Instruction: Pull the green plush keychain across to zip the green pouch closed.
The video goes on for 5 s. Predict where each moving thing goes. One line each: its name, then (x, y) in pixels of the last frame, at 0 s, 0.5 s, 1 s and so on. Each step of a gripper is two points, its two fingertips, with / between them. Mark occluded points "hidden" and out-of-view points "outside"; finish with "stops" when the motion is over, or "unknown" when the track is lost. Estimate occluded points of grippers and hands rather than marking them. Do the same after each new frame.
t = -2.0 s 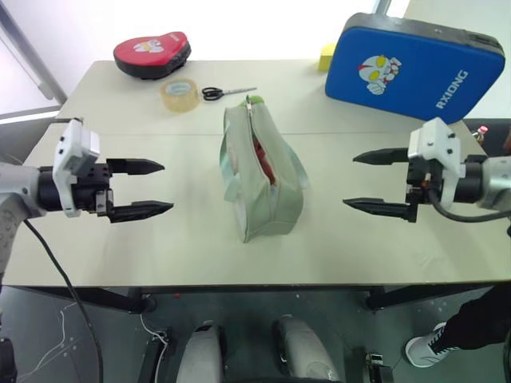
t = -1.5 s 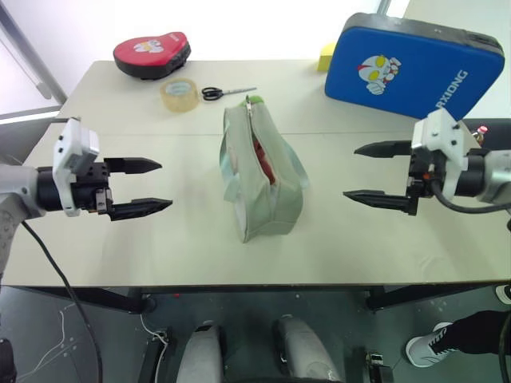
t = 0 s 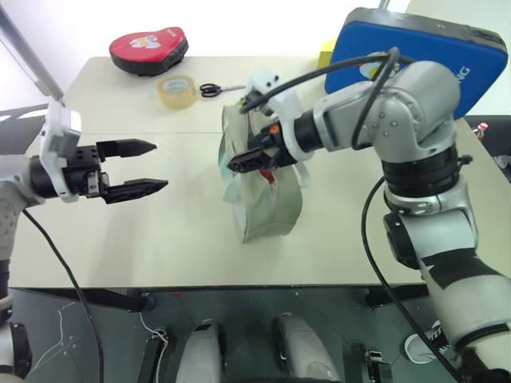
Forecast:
green zippered pouch: (261, 172) (270, 147) (260, 176) (267, 167) (261, 169) (261, 169) (261, 169) (260, 167) stops
green plush keychain: (248, 104) hidden (181, 164) (190, 144) (184, 152) (184, 152) (184, 152) (186, 147) (187, 142) stops
left gripper: (157, 147)/(168, 183) (158, 150)/(170, 186) (161, 148)/(172, 185) (162, 150)/(173, 187) (164, 148)/(176, 186) (164, 150)/(174, 187) (164, 144)/(175, 180) (172, 143)/(179, 167) (179, 143)/(183, 153) (182, 143)/(186, 147) (180, 146)/(187, 156)
right gripper: (247, 145)/(227, 166) (267, 120)/(263, 126) (280, 144)/(278, 156) (283, 148)/(279, 160) (270, 148)/(269, 173) (308, 109)/(305, 159) (319, 151)/(314, 168) (319, 150)/(313, 165) (318, 150)/(311, 162) stops

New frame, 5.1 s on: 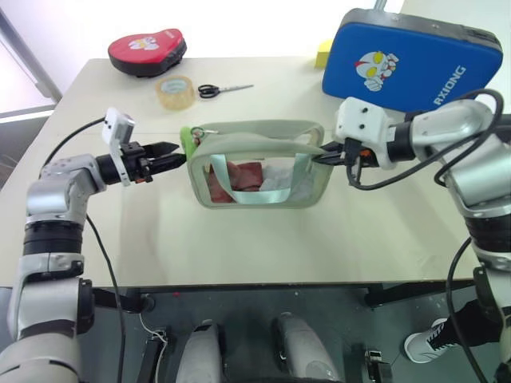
green zippered pouch: (259, 164) (261, 164) (261, 164) (261, 164) (262, 164) (263, 164) (263, 164) (262, 164) (263, 164) (265, 165) (270, 169)
green plush keychain: (188, 144) (192, 137) (190, 143) (190, 144) (187, 142) (182, 140) (220, 133) (243, 128) (239, 125) (242, 125) (247, 128)
left gripper: (180, 146)/(188, 158) (187, 144)/(189, 146) (175, 121)/(177, 124) (182, 121)/(189, 128) (170, 128)/(181, 139) (176, 134)/(181, 138) (218, 123)/(223, 129) (222, 104)/(231, 121) (192, 106)/(204, 137) (203, 154)/(209, 170) (212, 159)/(217, 165)
right gripper: (319, 148)/(311, 159) (321, 148)/(312, 159) (322, 149)/(313, 160) (321, 150)/(312, 161) (322, 151)/(314, 162) (322, 151)/(314, 163) (322, 151)/(314, 162) (321, 151)/(313, 162) (321, 149)/(313, 160) (324, 151)/(316, 163) (283, 119)/(278, 153)

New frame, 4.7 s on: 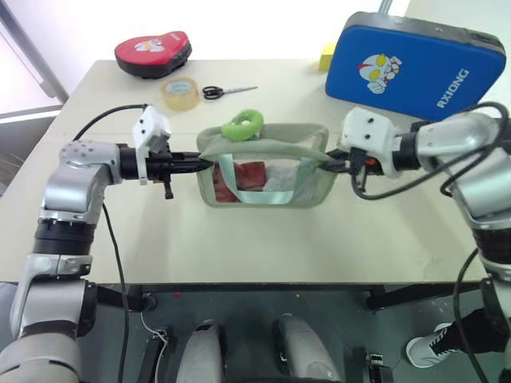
green zippered pouch: (266, 165) (273, 172) (273, 172) (271, 170) (269, 169) (267, 168) (267, 167) (270, 173) (271, 172) (274, 175) (270, 172)
green plush keychain: (243, 126) (250, 128) (264, 121) (332, 124) (342, 129) (336, 129) (343, 130) (363, 172) (358, 160) (382, 168) (360, 173)
left gripper: (209, 157)/(214, 164) (214, 160)/(219, 165) (213, 160)/(218, 165) (210, 161)/(215, 167) (209, 162)/(213, 168) (207, 161)/(212, 168) (207, 161)/(212, 168) (210, 164)/(216, 169) (212, 164)/(216, 171) (214, 168)/(220, 174) (210, 158)/(218, 177)
right gripper: (324, 154)/(317, 166) (256, 95)/(252, 144) (260, 115)/(259, 130) (361, 128)/(361, 132) (374, 114)/(368, 124) (348, 119)/(337, 145) (345, 130)/(337, 147) (364, 179)/(359, 186) (357, 164)/(354, 171) (380, 172)/(376, 180) (377, 164)/(366, 182)

